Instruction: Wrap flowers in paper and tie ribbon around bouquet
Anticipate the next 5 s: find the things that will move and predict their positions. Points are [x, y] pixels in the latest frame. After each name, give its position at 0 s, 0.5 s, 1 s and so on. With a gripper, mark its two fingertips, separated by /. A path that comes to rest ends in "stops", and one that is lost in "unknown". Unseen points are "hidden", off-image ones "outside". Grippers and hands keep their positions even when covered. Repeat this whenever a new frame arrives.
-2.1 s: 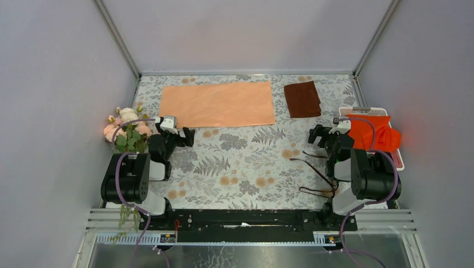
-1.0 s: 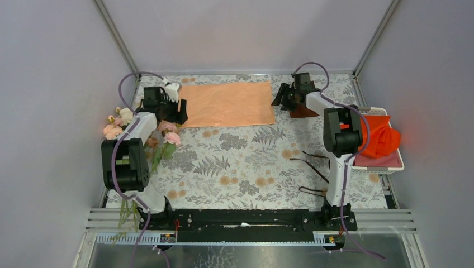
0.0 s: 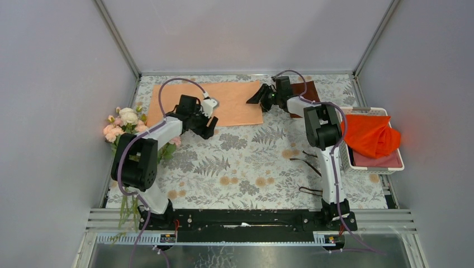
peach and tan wrapping paper: [206, 104] [226, 93] [251, 89] [243, 140] [240, 145] [243, 145] [243, 145] [252, 138] [251, 128] [238, 123] [234, 123]
robot's left gripper: [201, 126]/[212, 133] [197, 125]/[208, 133] [171, 103]/[187, 107] [162, 108]/[178, 108] [150, 105]/[170, 106] [163, 117]/[180, 122] [174, 128]/[190, 136] [172, 131]/[188, 139] [172, 131]/[188, 138] [191, 131]/[203, 141] [205, 146]/[212, 158]
robot's right gripper: [247, 103]/[251, 107] [258, 88]/[258, 88] [237, 129]/[237, 129] [227, 181]/[227, 181] [226, 195]/[224, 175] [284, 121]/[303, 119] [291, 118]/[303, 124] [291, 117]/[291, 117] [282, 80]/[282, 80] [264, 94]/[264, 94] [271, 95]/[277, 96]

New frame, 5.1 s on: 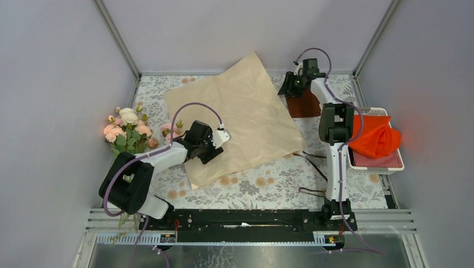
peach and tan wrapping paper: [233, 123] [233, 123] [233, 123] [233, 123] [233, 123] [233, 123] [233, 123] [236, 126] [241, 131] [242, 133] [243, 136]
brown folded cloth: [302, 99] [302, 99] [302, 99] [314, 100] [329, 101] stops
robot's left gripper: [205, 147]/[212, 158] [203, 146]/[210, 158] [202, 146]/[209, 158] [200, 148]/[207, 160] [195, 156]/[202, 168] [196, 156]/[204, 169] [178, 146]/[192, 159] [168, 142]/[184, 154] [151, 142]/[169, 151] [122, 140]/[143, 145] [130, 163]/[139, 165]
robot's right gripper: [277, 94]/[284, 96] [278, 94]/[278, 94] [283, 96]/[283, 96] [317, 91]/[317, 91] [277, 115]/[290, 114] [278, 142]/[293, 139] [233, 192]/[234, 174] [228, 171]/[228, 170] [251, 178]/[251, 178] [244, 190]/[245, 166] [226, 168]/[237, 149]

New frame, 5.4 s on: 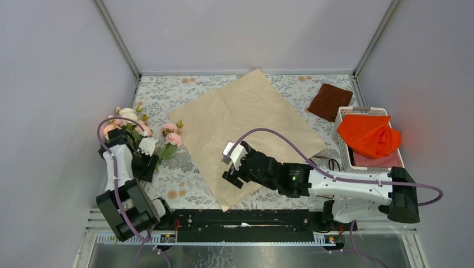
pink flower stem: [160, 155] [155, 133] [150, 111] [169, 81] [196, 82] [235, 107] [246, 117] [248, 122] stops
peach flower stem: [122, 164] [122, 164] [122, 164] hidden hidden [122, 164] [122, 164] [122, 164] [122, 164] [122, 164] [120, 149]
robot's left gripper: [140, 175]/[151, 180] [145, 177]/[153, 181] [153, 158]/[153, 158] [183, 108]/[183, 108] [187, 104]/[194, 106] [151, 138]/[170, 145] [132, 162]/[141, 165] [122, 168]/[130, 168] [125, 168]/[130, 167] [128, 172]/[132, 171] [127, 163]/[127, 163]
robot's right gripper: [226, 172]/[237, 154] [227, 173]/[237, 155] [224, 170]/[235, 152] [175, 141]/[192, 124] [187, 124]/[187, 124] [238, 141]/[238, 141] [238, 141]/[257, 141] [237, 146]/[257, 142] [239, 146]/[258, 141] stops

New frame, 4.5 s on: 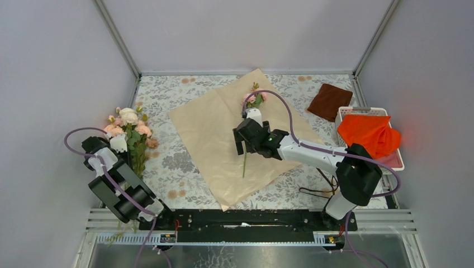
peach flower stem: [122, 164] [118, 144] [85, 74] [90, 51] [145, 58] [184, 77] [233, 108] [243, 120] [242, 126] stops
rust-orange rose stem: [136, 181] [134, 174] [122, 139] [121, 129] [138, 164] [141, 172] [141, 172] [141, 172] [141, 172] [132, 151] [157, 102]
robot's left gripper: [128, 173]/[133, 172] [125, 158]/[125, 158] [108, 95]/[108, 95] [98, 47]/[98, 47] [161, 75]/[161, 75] [168, 90]/[181, 92] [145, 155]/[162, 160] [138, 171]/[150, 174] [137, 173]/[147, 175] [137, 159]/[137, 159] [160, 107]/[160, 107]
robot's right gripper: [241, 146]/[260, 141] [242, 146]/[261, 141] [229, 136]/[248, 127] [204, 118]/[221, 106] [175, 105]/[189, 91] [178, 105]/[178, 105] [243, 131]/[243, 131] [244, 135]/[253, 135] [247, 128]/[256, 127] [245, 125]/[256, 124] [185, 132]/[201, 119]

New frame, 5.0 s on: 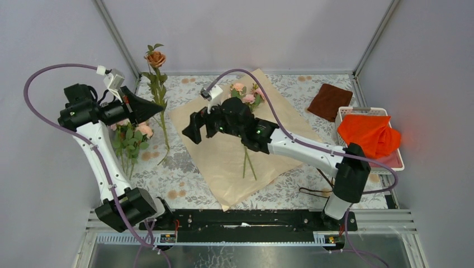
rust-orange rose stem: [159, 99] [171, 98] [199, 95] [244, 103] [250, 130] stops
white flower stem: [130, 154] [130, 154] [130, 154] [130, 154] [130, 154] [130, 153] [135, 141] [163, 82] [199, 74] [231, 93] [245, 117]
robot's left gripper: [162, 107]/[162, 107] [165, 107]/[165, 107] [146, 118]/[163, 121] [129, 149]/[147, 153] [126, 166]/[131, 167] [126, 164]/[130, 165] [117, 152]/[117, 152] [157, 102]/[157, 102] [182, 103]/[182, 103] [141, 134]/[162, 139] [125, 160]/[143, 164]
robot's right gripper: [183, 131]/[199, 118] [155, 127]/[164, 118] [196, 118]/[196, 118] [243, 123]/[244, 123] [246, 130]/[254, 129] [244, 125]/[253, 124] [245, 126]/[254, 125] [186, 138]/[198, 129] [178, 121]/[178, 121] [233, 131]/[233, 131] [245, 136]/[255, 136]

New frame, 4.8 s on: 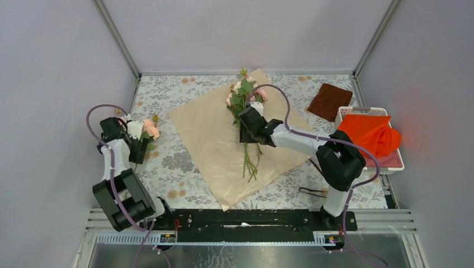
peach flower stem: [139, 157] [139, 157] [145, 132] [152, 107] [167, 90] [196, 86] [226, 82] [236, 108] [227, 125] [223, 128] [223, 128]
pink flower stem: [123, 155] [123, 155] [123, 155] [123, 155] [123, 155] hidden hidden [123, 155] [123, 141] [133, 102] [196, 86]
robot's left gripper: [121, 156]/[140, 160] [137, 168]/[137, 168] [140, 113]/[140, 113] [164, 113]/[164, 113] [167, 114]/[167, 114] [187, 107]/[187, 107] [167, 108]/[184, 114] [111, 162]/[132, 159] [127, 164]/[127, 164] [138, 123]/[138, 123] [200, 118]/[200, 118]
robot's right gripper: [242, 138]/[250, 137] [248, 131]/[258, 130] [199, 144]/[216, 132] [157, 143]/[170, 130] [168, 143]/[179, 132] [175, 138]/[186, 127] [217, 119]/[217, 119] [240, 135]/[245, 135] [241, 131]/[251, 130] [221, 129]/[232, 125] [201, 106]/[213, 101]

